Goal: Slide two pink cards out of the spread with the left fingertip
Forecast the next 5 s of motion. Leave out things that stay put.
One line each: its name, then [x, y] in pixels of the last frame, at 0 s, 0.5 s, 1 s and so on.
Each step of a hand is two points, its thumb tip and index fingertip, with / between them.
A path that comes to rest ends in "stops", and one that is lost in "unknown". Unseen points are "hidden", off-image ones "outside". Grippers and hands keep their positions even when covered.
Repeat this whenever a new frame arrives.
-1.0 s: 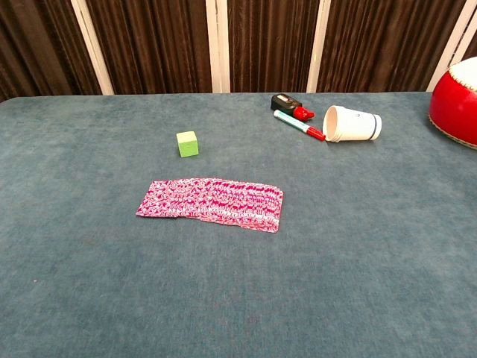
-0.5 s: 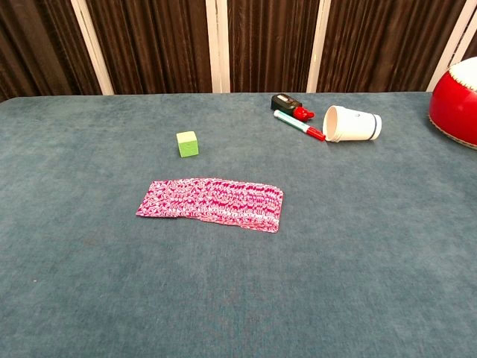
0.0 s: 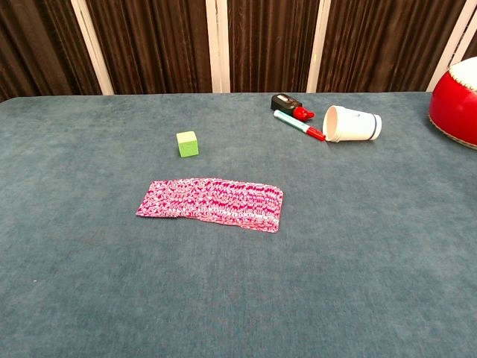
pink patterned playing card: [160, 198] [160, 198] [160, 198] [160, 198] [160, 198] [160, 199] [151, 199] [107, 197] [64, 200] [53, 204] [53, 204]
left robot hand: outside outside [0, 167]/[47, 136] [54, 174]/[97, 159] [102, 189]/[141, 179] [124, 201]/[161, 191] [117, 207]/[154, 194] [71, 207]/[111, 194] [25, 207]/[69, 193] [16, 192]/[65, 177] [64, 179]/[112, 163]

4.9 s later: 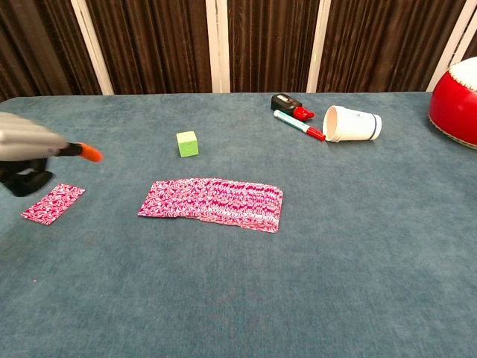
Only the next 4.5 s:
pink patterned playing card: [162, 198] [162, 198] [163, 199] [157, 195] [142, 183] [132, 166] [134, 155] [138, 151] stops
left robot hand: [51, 175]/[101, 159] [115, 195]/[156, 182] [123, 204]/[161, 190] [122, 206]/[158, 192] [110, 194]/[144, 180] [104, 177]/[135, 164] [111, 165]/[137, 152] [108, 154]/[143, 129] [56, 134]/[98, 90] [0, 93]/[7, 46]

